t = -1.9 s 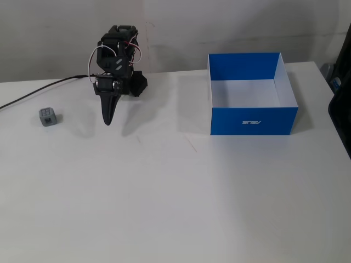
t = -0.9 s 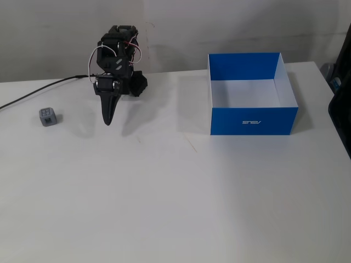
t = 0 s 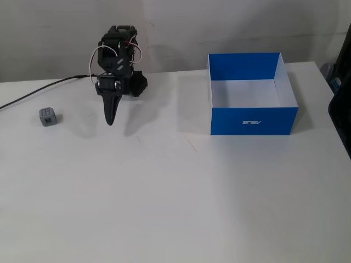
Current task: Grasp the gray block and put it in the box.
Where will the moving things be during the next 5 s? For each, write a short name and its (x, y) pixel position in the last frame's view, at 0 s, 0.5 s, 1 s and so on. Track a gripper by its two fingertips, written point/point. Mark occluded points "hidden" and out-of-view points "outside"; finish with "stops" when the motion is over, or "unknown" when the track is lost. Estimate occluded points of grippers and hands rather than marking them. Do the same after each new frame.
black gripper: (110, 125)/(111, 124) (111, 125)/(112, 124) (110, 119)/(112, 118) (96, 111)/(99, 111) (80, 104)/(84, 104) (64, 100)/(69, 100) (45, 99)/(61, 99) (36, 102)/(56, 100) (32, 105)/(53, 104) (30, 108)/(53, 107) (32, 112)/(56, 110)

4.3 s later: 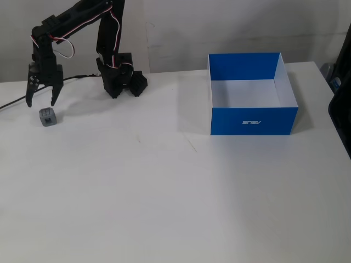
gray block: (48, 117) (48, 117) (48, 117) (49, 116) (53, 116) (50, 115) (59, 110) (98, 96) (131, 76) (131, 33) (131, 13)
black gripper: (30, 107)/(52, 106) (31, 110)/(55, 109) (35, 113)/(58, 111) (39, 115)/(62, 113) (43, 118)/(64, 115) (41, 118)/(59, 115) (50, 114)/(67, 110) (91, 101)/(103, 98) (126, 82)/(133, 78) (126, 32)/(134, 30) (128, 9)/(134, 12)

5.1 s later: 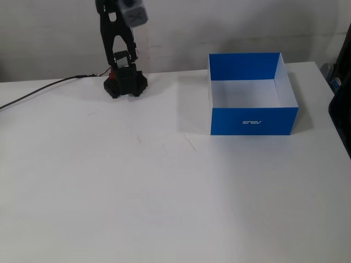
gray block: (133, 10) (161, 13) (196, 28) (225, 40) (239, 47) (243, 55) (247, 83) (253, 101) (256, 102) stops
black gripper: (129, 5)/(135, 10) (161, 10)/(160, 14) (199, 30)/(194, 30) (229, 45)/(222, 43) (244, 52)/(235, 50) (250, 60)/(237, 56) (253, 65)/(238, 61) (248, 66)/(237, 64) (220, 73)/(216, 72) (157, 86)/(157, 85) (107, 94)/(110, 92)

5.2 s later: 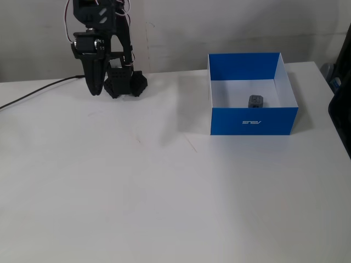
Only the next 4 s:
black gripper: (94, 95)/(98, 94) (99, 98)/(103, 98) (109, 106)/(111, 106) (112, 115)/(115, 115) (115, 122)/(116, 122) (112, 124)/(113, 124) stops

